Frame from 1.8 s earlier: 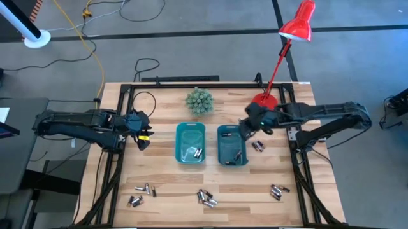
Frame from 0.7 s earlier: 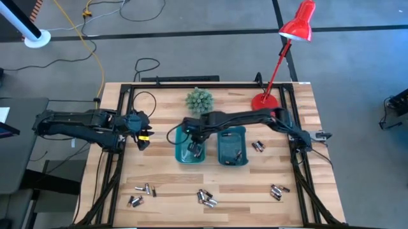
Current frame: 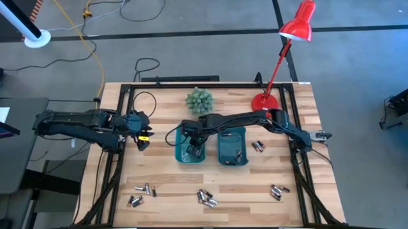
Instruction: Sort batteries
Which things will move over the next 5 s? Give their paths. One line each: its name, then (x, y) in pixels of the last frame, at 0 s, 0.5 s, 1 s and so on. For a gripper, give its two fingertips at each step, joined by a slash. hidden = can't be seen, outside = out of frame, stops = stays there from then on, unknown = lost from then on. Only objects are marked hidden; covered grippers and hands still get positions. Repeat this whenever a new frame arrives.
robot's right gripper: (193, 145)/(195, 142) (193, 139)/(196, 135) (217, 129)/(220, 126) (250, 136)/(254, 134) (264, 143)/(267, 141) (264, 146)/(267, 144) (262, 147)/(265, 145) (266, 145)/(266, 145) (266, 137)/(267, 137) (250, 128)/(250, 128) (233, 143)/(233, 143)

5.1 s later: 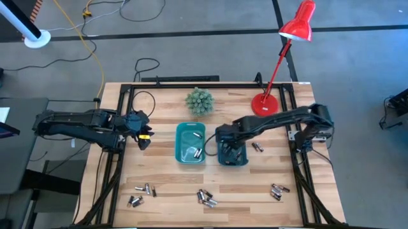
silver battery: (259, 147) (259, 147) (259, 147) (259, 147) (259, 147) hidden hidden hidden hidden (263, 134) (249, 122)
robot's right gripper: (232, 145)/(232, 145) (228, 151)/(228, 150) (227, 152)/(230, 149) (229, 144)/(232, 140) (252, 140)/(257, 138) (260, 147)/(264, 145) (260, 148)/(264, 146) (261, 148)/(265, 146) (263, 147)/(263, 147) (267, 144)/(267, 144) (249, 126)/(249, 125)

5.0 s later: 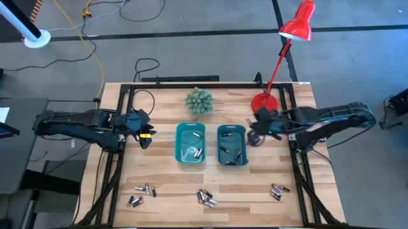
silver battery: (249, 122) hidden hidden hidden hidden hidden hidden (196, 142) stops
robot's right gripper: (249, 126)/(249, 125) (207, 131)/(207, 130) (194, 144)/(195, 144) (194, 142)/(195, 140) (198, 142)/(199, 140) (199, 143)/(200, 141) (199, 143)/(200, 140) (198, 137)/(200, 132) (230, 130)/(232, 126) (259, 141)/(263, 140) (262, 142)/(263, 137)

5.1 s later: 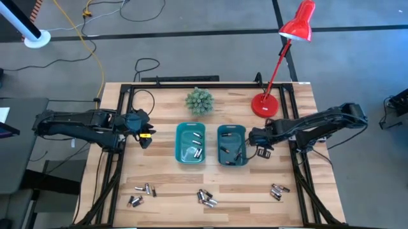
robot's right gripper: (263, 143)/(264, 138) (259, 147)/(258, 138) (256, 145)/(252, 137) (254, 148)/(251, 141) (252, 148)/(251, 145) (254, 149)/(253, 147) (262, 147)/(261, 144) (252, 139)/(252, 137) (235, 144)/(235, 142) (233, 148)/(234, 145) (232, 149)/(233, 144)

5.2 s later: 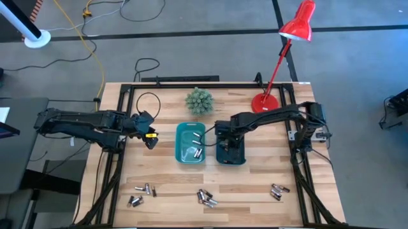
robot's left gripper: (156, 130)/(158, 134) (156, 130)/(158, 133) (156, 132)/(158, 137) (152, 139)/(155, 142) (150, 156)/(154, 158) (148, 178)/(153, 178) (144, 181)/(147, 186) (139, 185)/(139, 191) (141, 186)/(140, 192) (140, 185)/(140, 191) (139, 184)/(139, 187)
robot's right gripper: (232, 147)/(233, 141) (237, 139)/(239, 134) (253, 141)/(257, 137) (260, 158)/(265, 155) (261, 164)/(265, 161) (265, 163)/(267, 158) (266, 162)/(268, 157) (264, 160)/(267, 157) stops

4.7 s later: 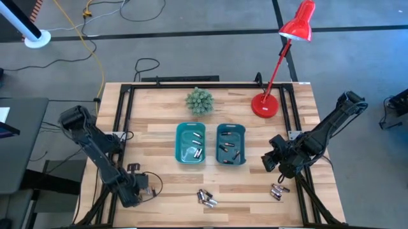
robot's left gripper: (140, 183)/(139, 189) (139, 185)/(138, 187) (133, 180)/(133, 182) (152, 160)/(153, 161) (187, 141)/(187, 142) (192, 141)/(193, 143) (191, 140)/(193, 144) (184, 135)/(188, 138) (148, 147)/(155, 148) (148, 175)/(154, 176) (142, 182)/(148, 184)

